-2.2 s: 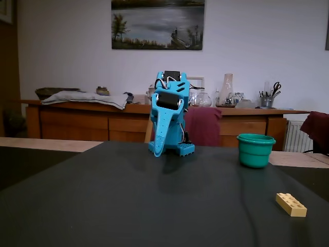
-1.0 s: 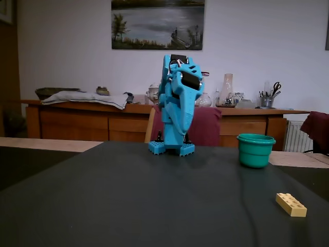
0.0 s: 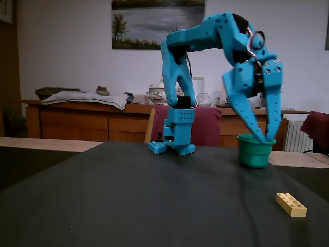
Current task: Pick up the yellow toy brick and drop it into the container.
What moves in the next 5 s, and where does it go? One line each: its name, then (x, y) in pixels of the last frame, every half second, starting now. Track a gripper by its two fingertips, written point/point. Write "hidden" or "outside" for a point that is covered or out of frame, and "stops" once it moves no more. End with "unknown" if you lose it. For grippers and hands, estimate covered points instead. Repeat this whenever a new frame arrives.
yellow toy brick: (291, 205) (291, 205) (291, 205) (291, 205) (291, 205) (291, 205) (287, 204) (278, 203) (281, 161) (275, 133) (265, 119)
gripper: (268, 141)/(268, 141) (293, 152)/(293, 152) (299, 174)/(299, 174) (291, 183)/(317, 182) (286, 185)/(315, 185) (272, 194)/(307, 194) (268, 208)/(302, 209) (268, 207)/(275, 207) (278, 154)/(284, 154) (267, 141)/(272, 140) (256, 117)/(260, 116)

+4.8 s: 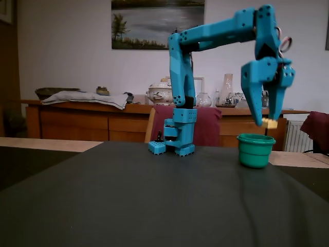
yellow toy brick: (268, 123) (259, 114) (261, 127) (261, 131) hidden hidden hidden hidden hidden hidden hidden
gripper: (263, 127)/(267, 127) (253, 116)/(257, 115) (255, 128)/(259, 128) (254, 128)/(259, 129) (256, 123)/(257, 123) (207, 48)/(207, 48) (173, 56)/(173, 56) (170, 106)/(170, 106) (168, 145)/(168, 145) (168, 152)/(168, 152) (168, 152)/(168, 152)

